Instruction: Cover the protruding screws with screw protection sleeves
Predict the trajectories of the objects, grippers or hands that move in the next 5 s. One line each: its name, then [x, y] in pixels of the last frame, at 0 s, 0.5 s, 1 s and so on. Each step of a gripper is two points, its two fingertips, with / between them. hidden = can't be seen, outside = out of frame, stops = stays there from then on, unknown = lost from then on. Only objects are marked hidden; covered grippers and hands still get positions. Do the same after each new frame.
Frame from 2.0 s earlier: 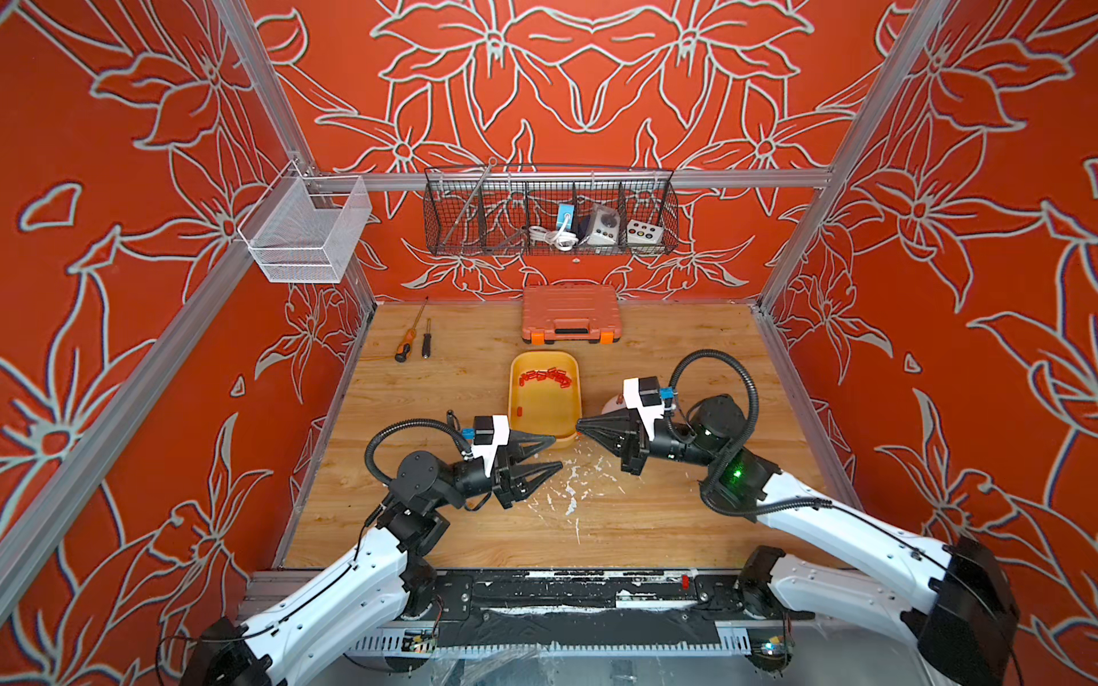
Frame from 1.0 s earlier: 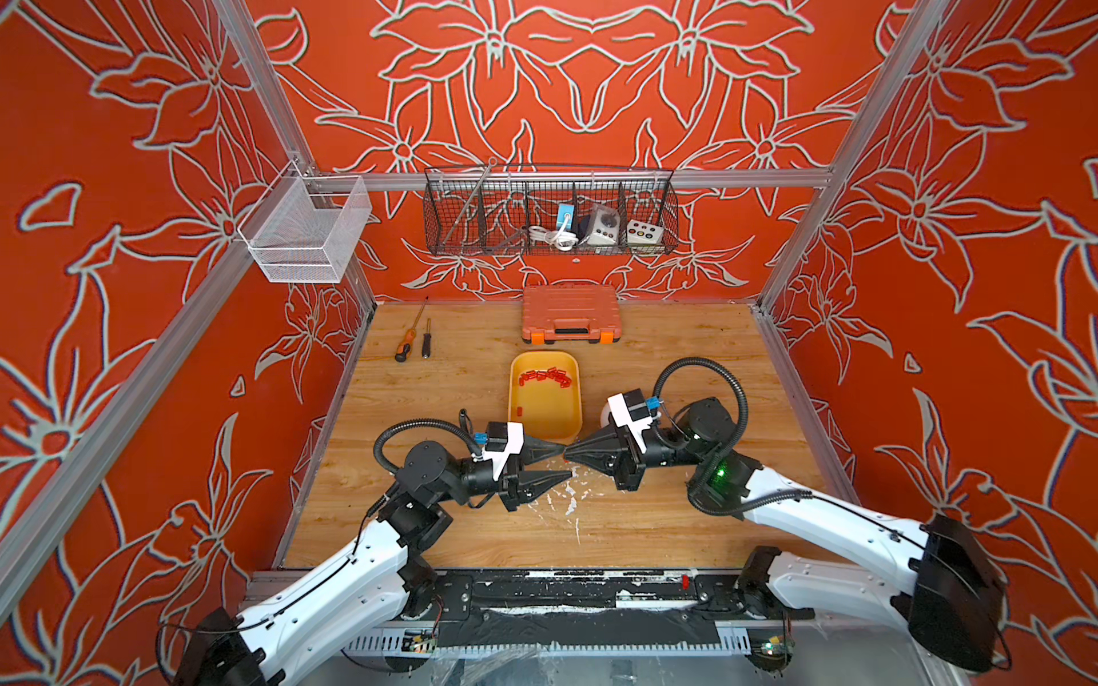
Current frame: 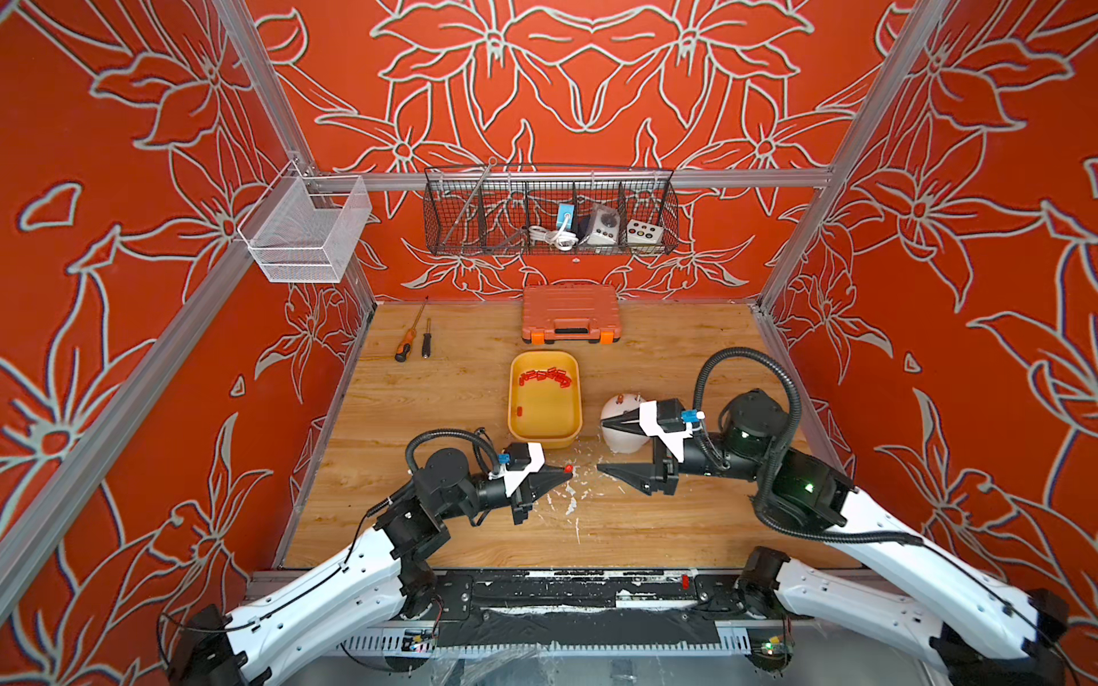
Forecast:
red screw protection sleeve: [568, 468] [571, 491] [570, 492] [570, 492] [570, 492] [568, 492] [557, 477] [536, 466] [527, 461] stops
left gripper: [570, 468]/[571, 473] [571, 491]/[573, 496] [570, 492]/[572, 497] [570, 492]/[571, 497] [570, 492]/[571, 497] [570, 492]/[571, 497] [550, 473]/[558, 497] [531, 462]/[545, 487] [522, 455]/[538, 481] [522, 458]/[535, 477] [526, 464]/[533, 474]
right gripper: [600, 422]/[597, 466] [591, 460]/[590, 491] [576, 469]/[578, 501] [566, 475]/[570, 502] [566, 483]/[568, 498] [565, 487]/[566, 494] [557, 472]/[557, 479] [537, 461]/[538, 467] [528, 456]/[530, 463] stops

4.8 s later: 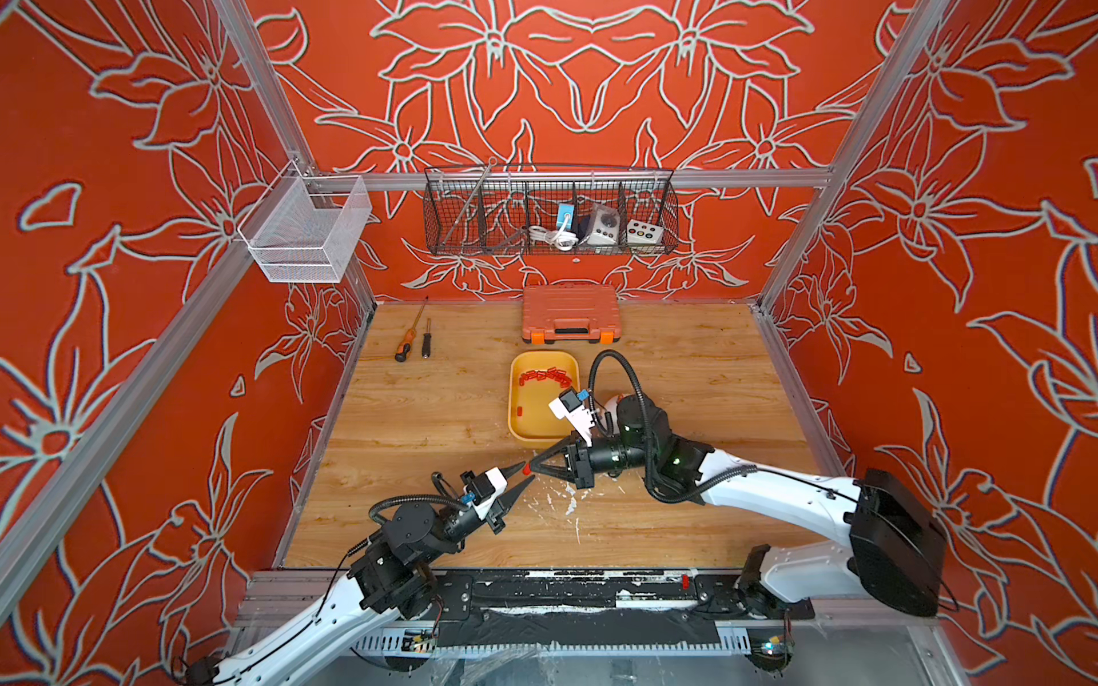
red screw protection sleeve: [527, 468] [527, 470] [527, 470] [527, 470] [549, 444] [643, 379] [645, 388] stops
right gripper: [528, 463]/[530, 470] [528, 463]/[530, 470] [528, 463]/[530, 470] [528, 463]/[530, 470] [551, 439]/[552, 446] [645, 376]/[647, 381] [645, 384]/[647, 389] stops

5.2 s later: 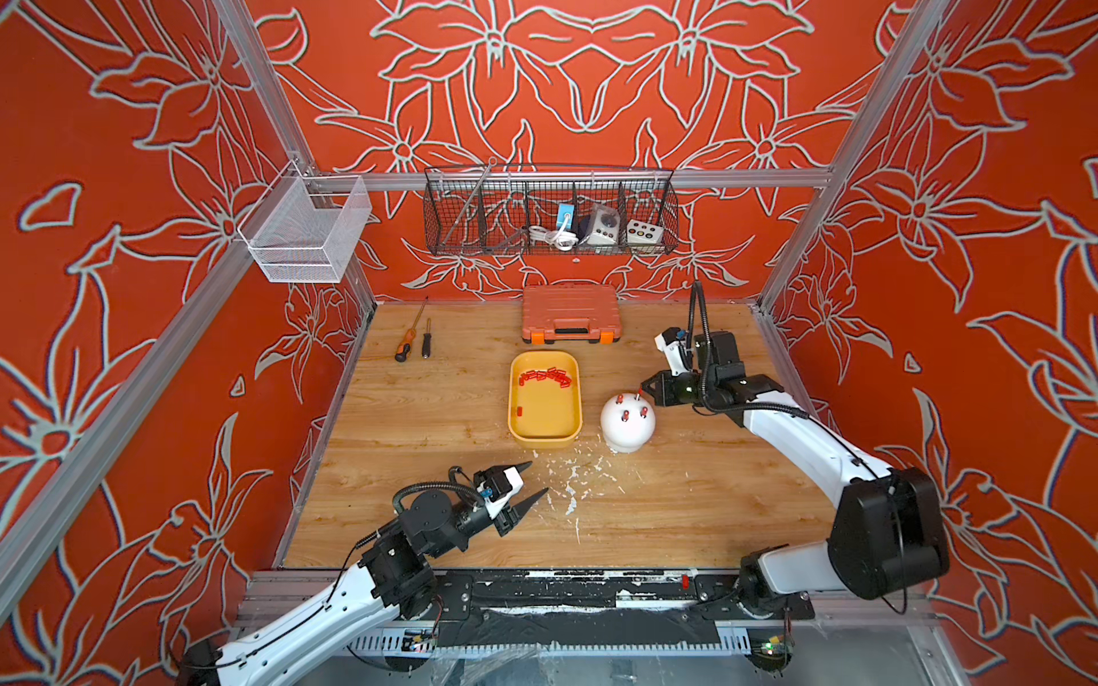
left gripper: [534, 461]/[549, 487] [534, 461]/[549, 487] [534, 461]/[549, 487] [534, 461]/[549, 487] [534, 461]/[549, 487] [534, 461]/[549, 487] [523, 449]/[548, 478] [465, 418]/[491, 427] [445, 407]/[470, 411] [443, 400]/[468, 405] [438, 390]/[466, 394]
right gripper: [640, 384]/[642, 389] [640, 382]/[642, 389] [638, 387]/[640, 394] [641, 386]/[642, 393] [645, 385]/[644, 392] [645, 386]/[643, 392] [643, 383]/[642, 389] [684, 386]/[678, 409] [697, 394]/[693, 421] stops

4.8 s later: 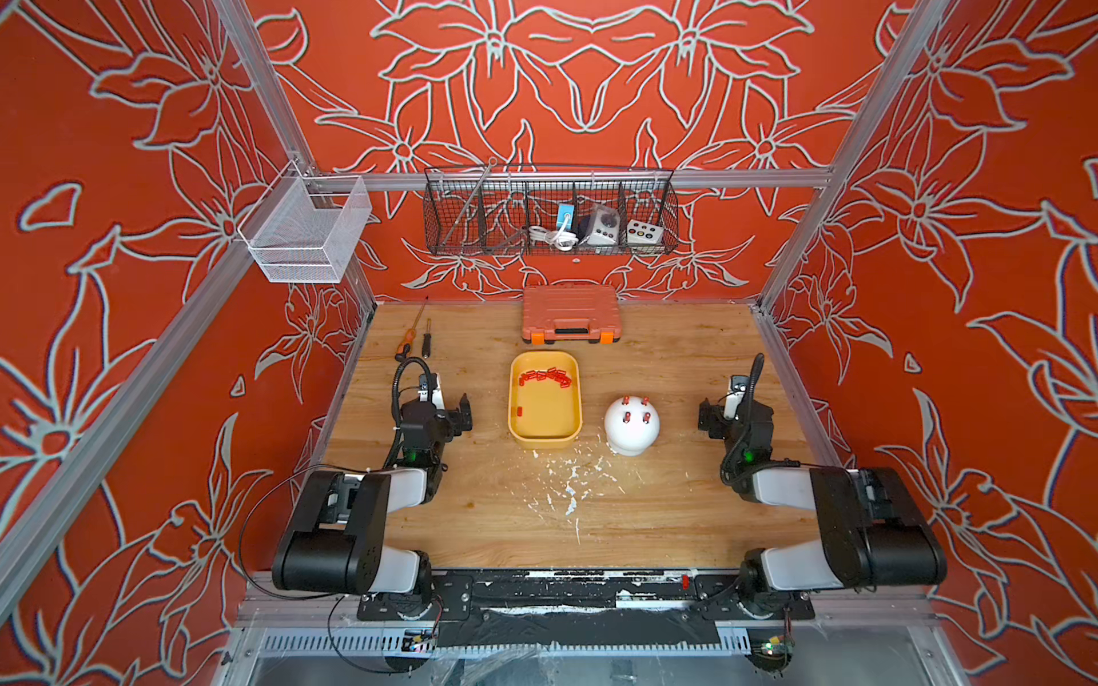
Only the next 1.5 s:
left gripper: [437, 389]/[465, 393] [440, 392]/[467, 396] [446, 413]/[472, 420] [437, 393]/[465, 396]

